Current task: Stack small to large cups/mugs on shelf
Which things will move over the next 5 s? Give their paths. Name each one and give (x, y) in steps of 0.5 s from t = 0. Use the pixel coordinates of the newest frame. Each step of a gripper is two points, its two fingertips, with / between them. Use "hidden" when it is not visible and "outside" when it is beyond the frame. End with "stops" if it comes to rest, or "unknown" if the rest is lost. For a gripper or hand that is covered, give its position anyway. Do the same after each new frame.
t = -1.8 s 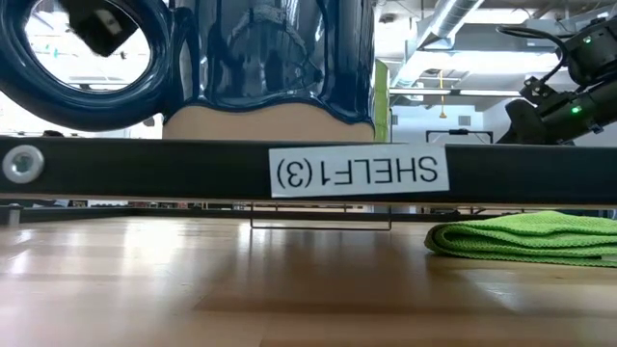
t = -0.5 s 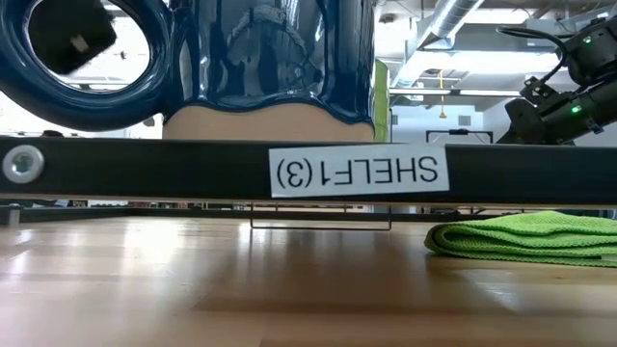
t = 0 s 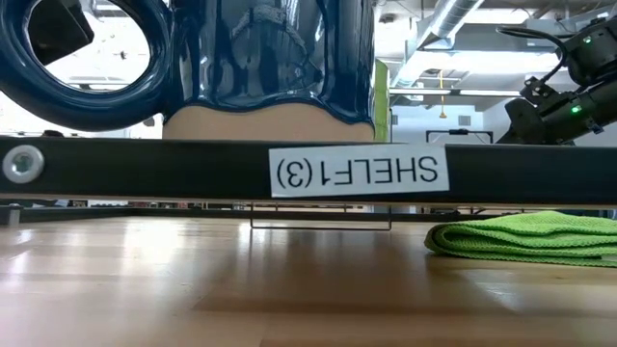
blue glazed mug with ring handle: (224, 60) (224, 60) (224, 60) (224, 60) (227, 63) (235, 67) (236, 67) (239, 70) (244, 72) (250, 74) (244, 82)
robot's left gripper: (73, 34)/outside (71, 45)/outside (76, 50)/outside (96, 58)/outside (118, 133)/(57, 59) (140, 166)/(114, 127) (144, 171)/(118, 129) (150, 153)/(134, 115) (169, 122)/(159, 81) (173, 123)/(166, 91) (166, 111)/(163, 102)

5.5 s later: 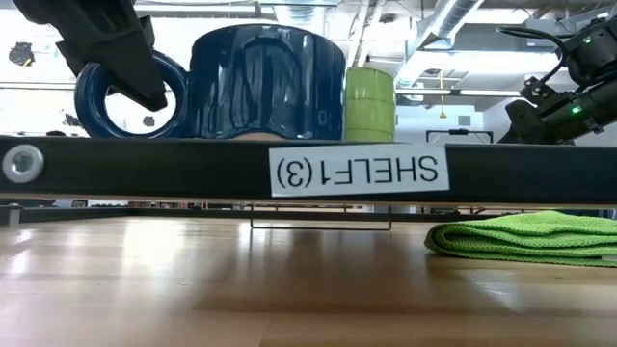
blue glazed mug with ring handle: (238, 90) (247, 77) (289, 67) (315, 69) (341, 70) (353, 71) stops
robot's left gripper: (160, 105)/(157, 97) (161, 95)/(158, 88) (201, 86)/(197, 80) (252, 74)/(249, 68) (262, 90)/(259, 84) (273, 90)/(261, 65) (275, 88)/(264, 60) (265, 14)/outside (233, 30)/(237, 32) (211, 66)/(216, 65) (187, 99)/(194, 99)
robot's right gripper: (488, 155)/(497, 158) (488, 155)/(497, 158) (488, 155)/(497, 158) (488, 155)/(497, 158) (488, 160)/(497, 163) (488, 160)/(497, 163) (488, 160)/(497, 163) (488, 159)/(496, 162) (475, 120)/(483, 124) (479, 117)/(488, 120) (484, 119)/(495, 120)

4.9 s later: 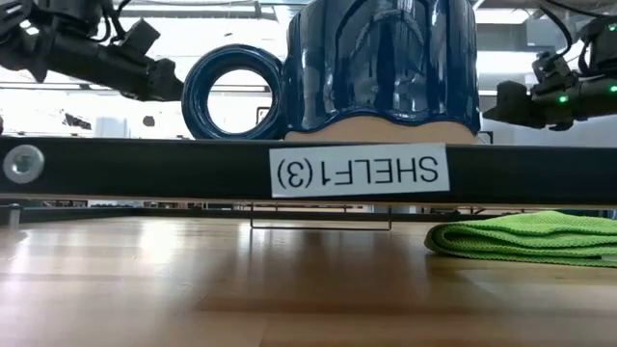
robot's left gripper: (195, 94)/(201, 94) (169, 86)/(175, 86) (156, 100)/(162, 101) (157, 109)/(164, 110) stops
robot's right gripper: (484, 115)/(495, 117) (484, 113)/(495, 114) (492, 103)/(503, 105) (491, 112)/(502, 113) (491, 117)/(502, 119) stops

